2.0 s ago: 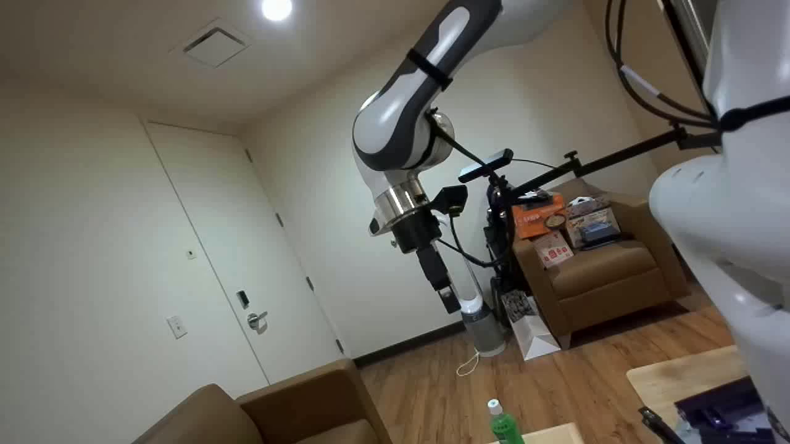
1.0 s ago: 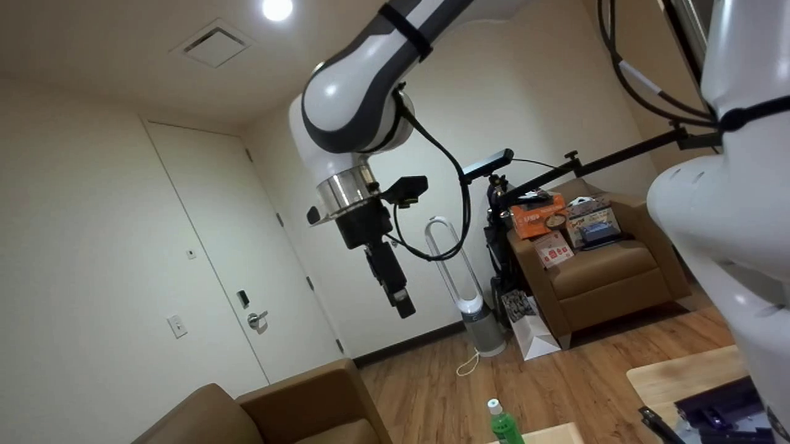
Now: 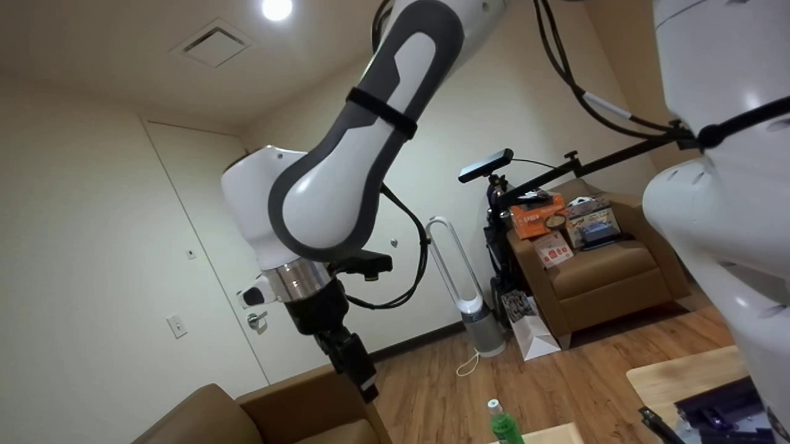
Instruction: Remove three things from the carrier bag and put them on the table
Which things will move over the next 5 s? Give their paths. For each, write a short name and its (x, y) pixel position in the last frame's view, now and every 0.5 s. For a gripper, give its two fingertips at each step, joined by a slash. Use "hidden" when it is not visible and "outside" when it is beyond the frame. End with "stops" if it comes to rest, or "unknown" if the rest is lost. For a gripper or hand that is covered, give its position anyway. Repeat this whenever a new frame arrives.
gripper: (346, 370)/(371, 397) outside outside outside outside outside outside outside outside outside outside

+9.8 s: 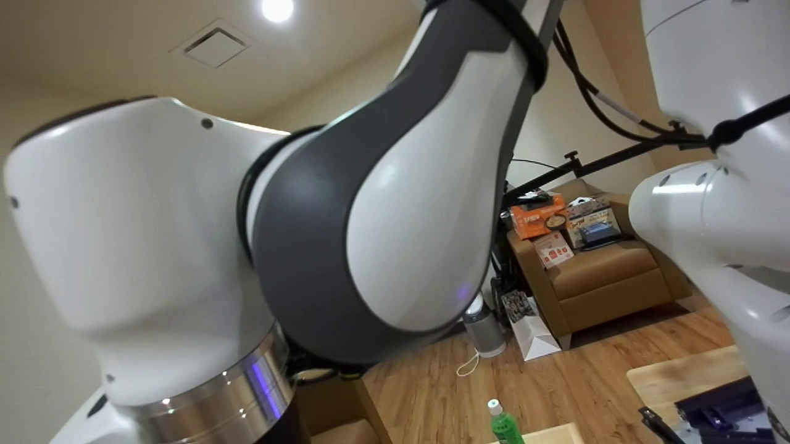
plaid shirt: hidden (309, 432) (367, 406) (414, 373) (404, 314) (406, 302) (409, 371) (433, 392) (436, 397) (438, 407) (458, 429)
gripper: outside outside (358, 341)/(359, 342) (354, 324)/(354, 325) (348, 177)/(347, 177) (348, 176)/(347, 176) (369, 310)/(368, 311) (415, 350)/(415, 351) (414, 351)/(413, 352) (414, 374)/(414, 375) (443, 427)/(443, 429)

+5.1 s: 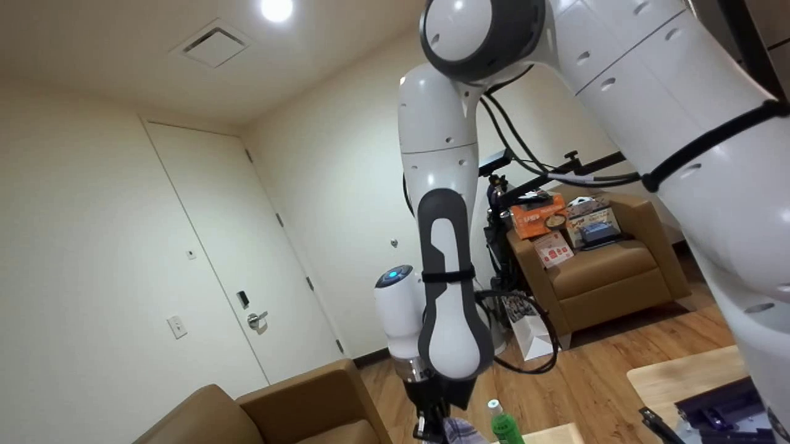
gripper: (444, 443)/outside outside outside outside outside outside outside outside outside (440, 442)/outside (433, 428)/outside

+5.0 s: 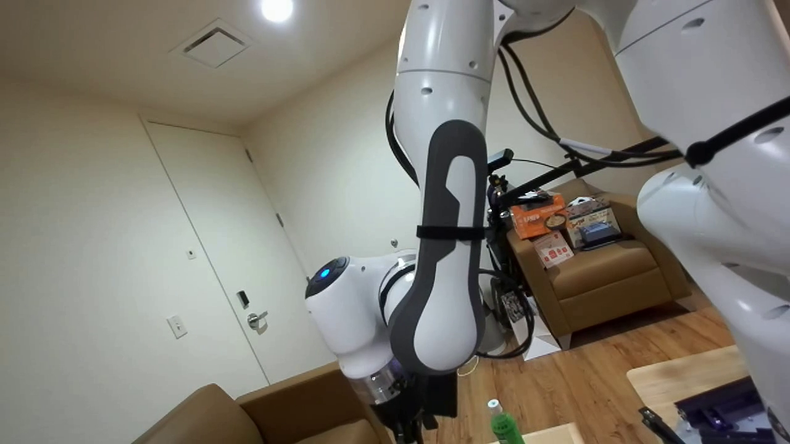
gripper: (433, 428)/outside outside outside outside outside outside outside outside outside outside outside

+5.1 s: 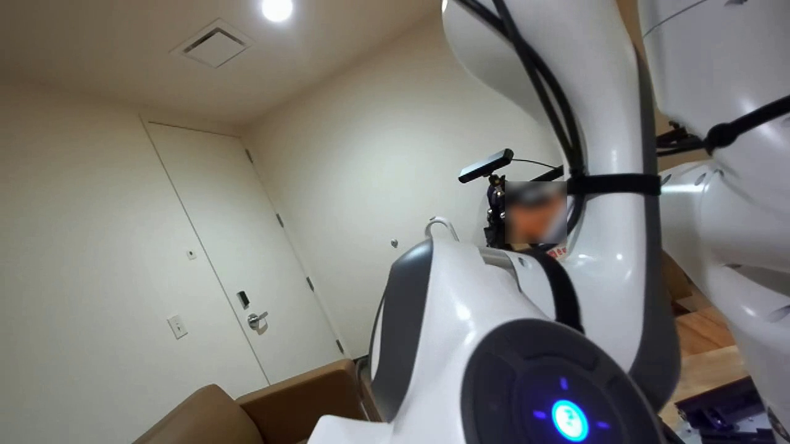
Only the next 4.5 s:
gripper: outside outside outside outside outside outside outside (408, 422)/(409, 425) (407, 386)/(407, 388) (460, 387)/(460, 390)

